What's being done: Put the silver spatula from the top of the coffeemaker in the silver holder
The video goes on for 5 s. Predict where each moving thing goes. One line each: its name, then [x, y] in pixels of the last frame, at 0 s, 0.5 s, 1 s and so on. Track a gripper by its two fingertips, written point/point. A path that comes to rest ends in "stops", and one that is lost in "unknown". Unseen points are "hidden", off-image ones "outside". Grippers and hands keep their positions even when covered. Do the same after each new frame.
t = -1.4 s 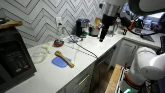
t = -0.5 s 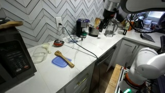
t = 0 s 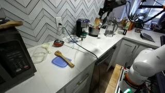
gripper: [107, 16]/[101, 19] [103, 14]/[97, 15] [102, 13]/[95, 14] [99, 16]/[93, 16] [98, 18]/[92, 18] [98, 18]/[92, 18] [94, 17]/[89, 14] [92, 19]/[87, 17] [88, 20]/[83, 17] [88, 17]/[84, 14] [88, 19]/[83, 16]

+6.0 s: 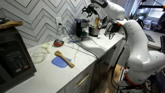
silver spatula: [81, 20] [81, 20] [81, 20] [81, 20] [82, 19] [86, 14] [92, 4] hidden hidden hidden hidden
gripper: [87, 18]/[82, 14] [86, 18]/[81, 15] [84, 20]/[80, 16] [82, 20]/[80, 18] [81, 20]/[81, 19] [85, 15]/[85, 15] [93, 3]/[93, 3] outside outside outside outside

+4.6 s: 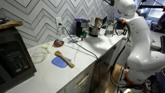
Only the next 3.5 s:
silver spatula: hidden hidden [96, 7] [93, 11] [91, 10] [89, 11] [88, 10] [88, 8]
gripper: outside outside outside [94, 2]/[94, 2] [93, 2]/[93, 2] [89, 5]/[89, 5] [88, 6]/[88, 6] [89, 6]/[89, 6]

